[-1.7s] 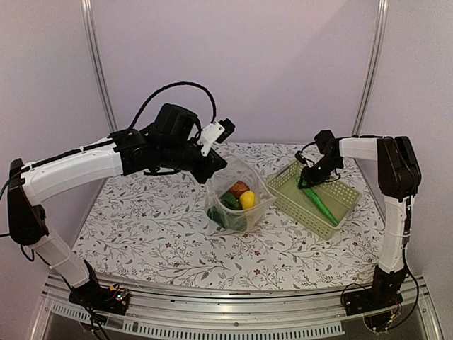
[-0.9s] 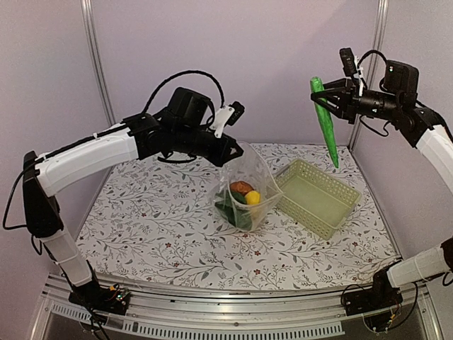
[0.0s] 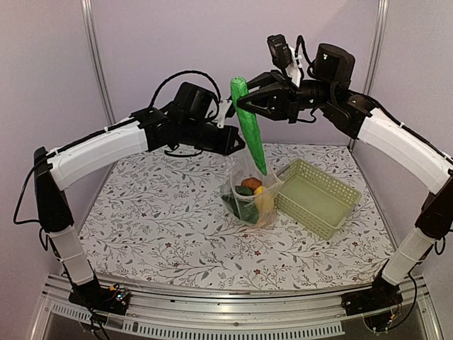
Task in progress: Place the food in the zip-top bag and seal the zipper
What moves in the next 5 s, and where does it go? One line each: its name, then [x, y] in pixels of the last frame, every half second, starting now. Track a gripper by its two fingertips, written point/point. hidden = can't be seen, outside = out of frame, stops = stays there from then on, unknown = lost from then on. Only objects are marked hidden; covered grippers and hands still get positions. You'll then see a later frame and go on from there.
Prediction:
clear zip-top bag: [250, 186] [246, 187] [244, 186] [244, 186] [242, 186] [234, 181] [237, 186] [238, 186] [243, 184] [247, 182] [248, 180]
long light green cucumber: [248, 124] [245, 175] [242, 203] [241, 204] [239, 204] [239, 190] [262, 189] [266, 193] [271, 193] [274, 191] [275, 190]
yellow lemon: [261, 194] [261, 196] [260, 198] hidden hidden [234, 185] [249, 189] [251, 191] [257, 192] [261, 191] [262, 191]
brown potato: [251, 185] [250, 184] [249, 184] hidden hidden [219, 189] [227, 192] [228, 194] [231, 195] stops
dark green cucumber: [243, 192] [239, 192] [238, 191] [238, 191] [235, 193] [224, 191] [227, 190] [228, 193] [233, 191] [236, 188] [237, 186]
green leafy vegetable: [241, 208] [239, 208] [237, 209] [238, 210] [237, 210] [230, 203] [237, 202] [239, 203] [243, 201] [245, 197] [246, 196]
orange-green mango: [264, 204] [263, 203] [261, 204] [259, 212] [256, 215] [244, 213] [238, 220] [239, 222] [244, 222] [246, 220] [247, 219]
robot's left gripper: [243, 145]/[243, 145] [237, 148]/[237, 148] [235, 147]/[235, 147] [236, 147]/[236, 147] [234, 147]/[234, 147] [225, 145]/[225, 145] [201, 136]/[214, 144] [189, 167]/[201, 178] [213, 160]/[219, 167] [221, 150]/[225, 156] [219, 144]/[223, 147]
robot's right gripper: [236, 102]/[232, 96] [223, 149]/[220, 143] [241, 152]/[237, 140] [238, 188]/[234, 170] [235, 209]/[234, 194] [238, 181]/[238, 181] [255, 165]/[255, 164] [260, 171]/[260, 170] [264, 168]/[264, 167] [269, 162]/[269, 162] [270, 162]/[270, 162]

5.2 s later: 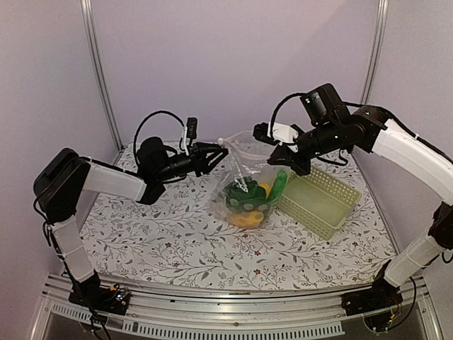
clear zip-top bag: [248, 180] [249, 181] [247, 180] [250, 187] [245, 194] [242, 197] stops
long light green cucumber: [275, 190] [277, 187] [276, 186] [278, 197] [275, 203] stops
yellow lemon: [263, 191] [264, 189] [261, 189] [261, 193] [254, 199] [251, 201] hidden hidden hidden hidden hidden
brown potato: [232, 193] [231, 194] [221, 193] [219, 198] [213, 203] [210, 205] stops
dark green cucumber: [237, 186] [237, 185] [233, 182] [232, 190] [225, 194] [222, 197] [222, 200] stops
green leafy vegetable: [246, 196] [248, 196] [249, 193] [249, 201] [244, 207] [243, 209] stops
orange-green mango: [247, 219] [248, 218] [242, 217] [240, 223] [232, 229] [229, 232] stops
robot's left gripper: [223, 147]/[227, 151] [226, 153]/[226, 153] [219, 146]/[219, 146] [229, 156]/[229, 156] [230, 158]/[230, 158] [223, 156]/[226, 160] [226, 158]/[229, 163] [231, 165]/[231, 165] stops
robot's right gripper: [270, 162]/[270, 161] [272, 160]/[272, 160] [278, 157]/[279, 152] [260, 153]/[260, 134] [233, 163]/[233, 148] [229, 154]/[229, 153] [231, 160]/[231, 160] [233, 166]/[233, 156] [231, 158]/[231, 154] stops

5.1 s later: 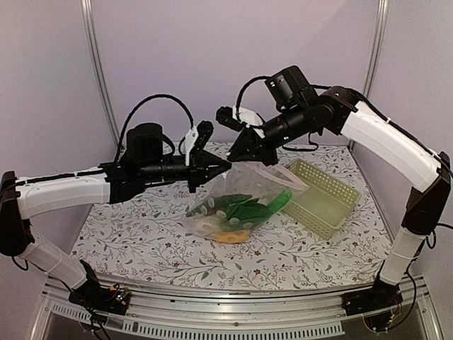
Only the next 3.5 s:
clear zip-top bag: [243, 199] [243, 199] [242, 198] [236, 196] [232, 193] [231, 183] [225, 151] [222, 182]
long light green cucumber: [274, 205] [274, 206] [272, 204] [268, 202] [265, 200] [260, 190] [248, 158] [241, 192]
yellow lemon: hidden hidden hidden hidden hidden hidden [233, 147] [234, 172]
brown potato: [210, 208] [210, 208] [210, 206] [210, 204] [207, 202] [206, 191] [205, 156] [216, 169]
dark green cucumber: [224, 201] [224, 202] [222, 201] [219, 202] [216, 200] [213, 190] [208, 157] [204, 185]
green leafy vegetable: [243, 211] [243, 212] [242, 211] [239, 210] [236, 207] [233, 196] [226, 164] [221, 189]
orange-green mango: [230, 234] [231, 235] [230, 234] [228, 234] [226, 231] [225, 220] [222, 182] [223, 162]
robot's left gripper: [231, 166]/[231, 166] [232, 161]/[232, 161] [225, 158]/[225, 158] [213, 156]/[213, 156] [209, 153]/[209, 153] [207, 152]/[207, 152] [196, 116]/[196, 116] [193, 155]/[200, 162]
robot's right gripper: [229, 159]/[229, 157] [230, 158]/[230, 156] [239, 158]/[239, 156] [271, 172]/[271, 170] [292, 177]/[292, 176] [294, 179]/[295, 178] [271, 128]/[271, 126] [266, 194]/[266, 190]

